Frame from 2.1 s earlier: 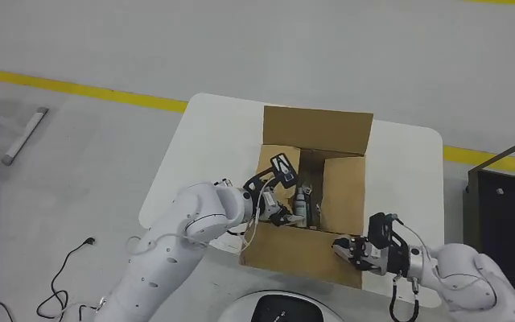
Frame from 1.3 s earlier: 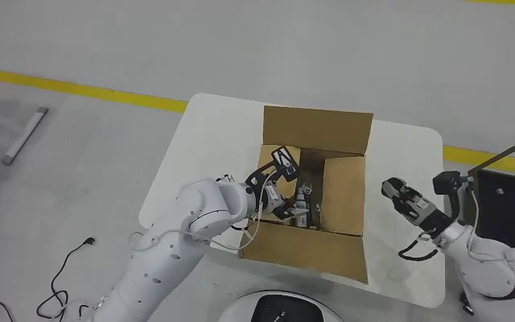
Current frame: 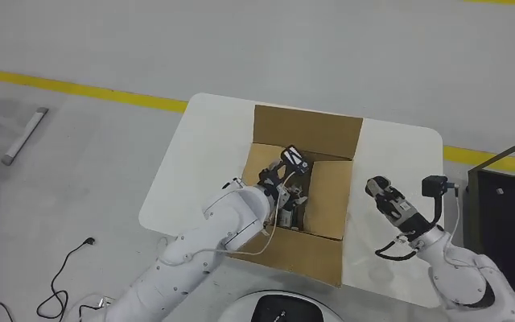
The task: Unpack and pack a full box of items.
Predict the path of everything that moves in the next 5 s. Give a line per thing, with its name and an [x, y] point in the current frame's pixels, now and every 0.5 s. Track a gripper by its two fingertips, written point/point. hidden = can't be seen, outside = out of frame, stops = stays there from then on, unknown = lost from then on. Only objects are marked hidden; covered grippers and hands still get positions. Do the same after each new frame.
brown cardboard box: [295, 194] [295, 194] [292, 193] [288, 192] [286, 192] [287, 192] [292, 190] [298, 190] [302, 191] [306, 192] [307, 192]
clear plastic bottle with blue label: hidden hidden hidden hidden [260, 193] [261, 194] [261, 193] [265, 193] [271, 194] [276, 195] hidden
small white spray bottle: [286, 208] [286, 208] [284, 207] [281, 206] [278, 205] [278, 205] [282, 205] [287, 205] [293, 206] [298, 207] [299, 208]
green-handled adjustable wrench: [295, 206] [295, 206] [293, 206] [290, 205] [288, 204] [289, 204] [293, 204] [298, 204] [303, 205] [307, 206] [308, 206]
robot's left gripper: [273, 162]/[307, 202] [237, 154]/[278, 189] [203, 154]/[249, 183] [208, 157]/[250, 188] [231, 171]/[270, 202] [231, 178]/[270, 208] [238, 183]/[259, 200] [251, 182]/[256, 185] [235, 176]/[261, 191] [198, 171]/[241, 189] [191, 174]/[235, 193]
robot's right gripper: [366, 181]/[366, 180] [325, 176]/[325, 176] [285, 178]/[286, 178] [267, 172]/[267, 171] [262, 165]/[262, 165] [265, 162]/[265, 162] [268, 160]/[268, 160] [309, 150]/[309, 150] [348, 163]/[348, 163] [352, 173]/[352, 173] [358, 167]/[359, 167]

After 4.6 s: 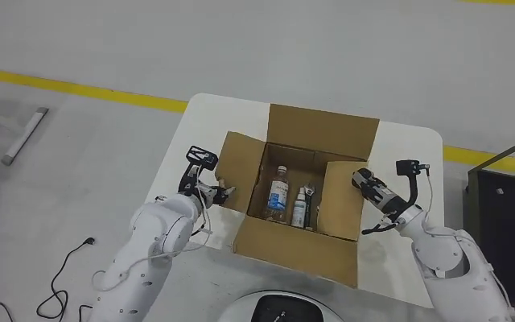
brown cardboard box: [307, 192] [307, 192] [307, 192] [307, 192] [302, 192] [298, 192] [295, 192] [295, 192] [295, 192] [292, 191] [290, 190]
clear plastic bottle with blue label: [278, 195] hidden hidden hidden hidden hidden [268, 196] [268, 196] [268, 196] [264, 194] [262, 193]
small white spray bottle: [299, 208] [299, 208] [299, 208] [299, 208] [295, 208] [291, 208] [289, 208] [289, 208] [289, 208] [285, 207] [282, 206]
green-handled adjustable wrench: [308, 206] [308, 206] [308, 206] [308, 206] [304, 206] [300, 206] [298, 206] [298, 206] [298, 206] [294, 205] [292, 204]
robot's left gripper: [193, 173]/[237, 191] [192, 166]/[238, 186] [219, 149]/[269, 184] [289, 159]/[325, 208] [289, 159]/[325, 208] [295, 161]/[333, 184] [297, 169]/[332, 188] [292, 178]/[326, 186] [297, 189]/[329, 193] [310, 194]/[337, 191] [324, 179]/[348, 177]
robot's right gripper: [352, 174]/[352, 174] [370, 159]/[370, 159] [418, 161]/[418, 161] [386, 185]/[386, 185] [351, 188]/[352, 188] [413, 178]/[413, 178] [399, 181]/[400, 181] [381, 188]/[381, 188] [355, 197]/[355, 197] [341, 197]/[341, 197] [360, 185]/[360, 185]

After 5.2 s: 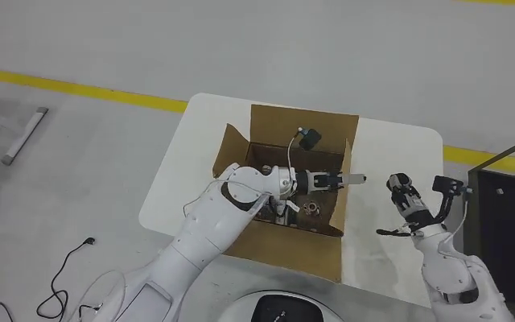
brown cardboard box: [291, 190] [292, 190] [293, 190] [293, 190] [301, 190] [308, 191] [308, 191] stops
clear plastic bottle with blue label: [262, 193] hidden hidden hidden hidden [276, 191] [274, 191] [275, 191] stops
small white spray bottle: [282, 206] [282, 206] [282, 206] [282, 206] [290, 205] [296, 204] stops
green-handled adjustable wrench: [292, 204] [292, 204] [292, 204] [293, 204] [299, 204] [305, 204] stops
round metal flange: [311, 209] [310, 209] [309, 208] [309, 209] [317, 209] [323, 209] stops
robot's left gripper: [342, 181]/[365, 179] [358, 188]/[387, 189] [358, 192]/[390, 197] [357, 194]/[390, 200] [343, 178]/[374, 184] [315, 167]/[349, 176] [308, 167]/[344, 177] [286, 168]/[326, 178] [264, 174]/[305, 191] stops
robot's right gripper: [389, 175]/[390, 175] [421, 170]/[430, 190] [399, 161]/[415, 177] [381, 167]/[387, 175] [388, 169]/[388, 169] [403, 170]/[404, 172] [443, 151]/[473, 158] [432, 152]/[454, 154] [436, 153]/[437, 153] stops

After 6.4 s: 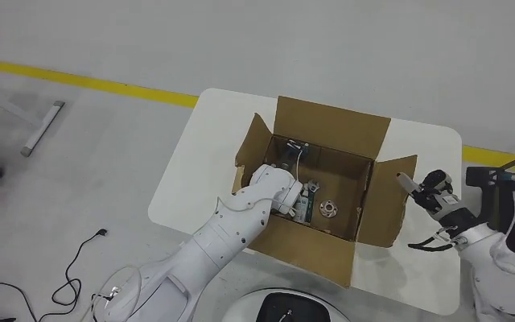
brown cardboard box: [315, 189] [315, 189] [314, 189] [315, 189] [317, 190] [320, 190] [324, 189] [328, 189] [333, 188] stops
clear plastic bottle with blue label: [281, 186] [281, 186] [280, 186] hidden hidden hidden hidden hidden [314, 174] [320, 171] [307, 159]
small white spray bottle: [302, 203] [302, 203] [301, 203] [302, 203] [303, 203] [306, 204] [310, 203] [314, 203] [318, 202] stops
green-handled adjustable wrench: [311, 202] [311, 202] [310, 201] [311, 201] [313, 201] [315, 201] [319, 200] [323, 200] [327, 200] stops
round metal flange: [328, 209] [328, 209] [327, 208] [329, 208] [331, 208] [333, 208] [337, 207] [341, 205] [345, 205] stops
robot's left gripper: [267, 170]/[306, 192] [266, 171]/[304, 192] [266, 171]/[304, 192] [267, 173]/[305, 195] [265, 175]/[301, 198] [267, 176]/[298, 195] [273, 182]/[288, 191] [287, 176]/[304, 185] [307, 167]/[327, 178] [310, 165]/[330, 176] [307, 158]/[328, 168]
robot's right gripper: [395, 177]/[431, 176] [389, 179]/[400, 180] [395, 178]/[396, 178] [404, 181]/[405, 181] [406, 181]/[406, 181] [407, 181]/[407, 181] [405, 182]/[406, 182] [409, 179]/[409, 179] [420, 172]/[421, 172] [411, 172]/[437, 177] [409, 174]/[436, 179]

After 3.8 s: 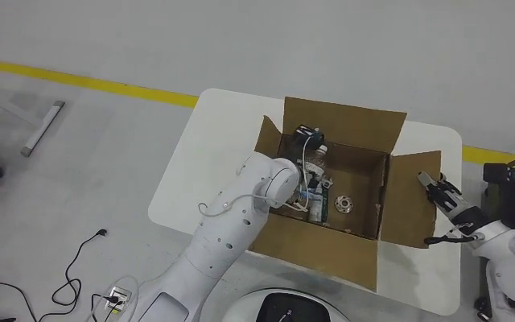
brown cardboard box: [331, 188] [336, 188] [337, 188] [336, 188] [327, 185] [332, 181] [337, 178] [342, 178] [344, 182] stops
clear plastic bottle with blue label: [311, 175] [319, 172] [319, 170] [289, 142] [237, 134] [237, 152] [236, 169] [235, 178] [236, 185] [240, 195] [239, 202]
small white spray bottle: [316, 203] [320, 201] [321, 200] [320, 201] [315, 201] [320, 198] [325, 194] [328, 193] [329, 196] stops
green-handled adjustable wrench: [325, 200] [329, 200] [330, 200] [329, 201] [324, 200] [329, 197] [333, 194] [336, 193] [338, 196] stops
round metal flange: [344, 204] [347, 206] [348, 207] [347, 207] [343, 204] [347, 201] [351, 198] [355, 198] [357, 202] stops
robot's left gripper: [301, 170]/[319, 180] [310, 165]/[330, 176] [308, 164]/[328, 174] [278, 137]/[301, 145] [226, 131]/[250, 136] [220, 157]/[241, 159] [227, 172]/[247, 175] [227, 172]/[247, 175] [226, 183]/[244, 191] [234, 186]/[250, 194] [234, 194]/[249, 203]
robot's right gripper: [418, 173]/[418, 173] [413, 171]/[428, 173] [421, 173]/[422, 173] [410, 172]/[419, 174] [410, 170]/[410, 170] [418, 166]/[418, 166] [427, 163]/[427, 163] [426, 164]/[426, 164] [436, 172]/[437, 172] [430, 170]/[450, 172] [472, 149]/[497, 158]

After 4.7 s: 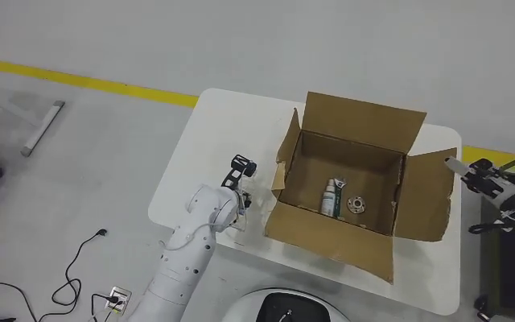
clear plastic bottle with blue label: [239, 200] [239, 203] [237, 200] [232, 197] [228, 195] [227, 195] [227, 194] [230, 196] stops
robot's left gripper: [235, 189]/[250, 198] [232, 195]/[252, 207] [221, 186]/[258, 203] [196, 172]/[239, 183] [191, 160]/[237, 171] stops
robot's right gripper: [445, 161]/[474, 167] [479, 145]/[501, 155] [444, 154]/[470, 158] [408, 152]/[432, 160] [370, 166]/[408, 167] [345, 170]/[388, 176] [324, 165]/[370, 177] [309, 178]/[353, 185] [312, 182]/[339, 186] [309, 185]/[346, 192] [305, 190]/[342, 197]

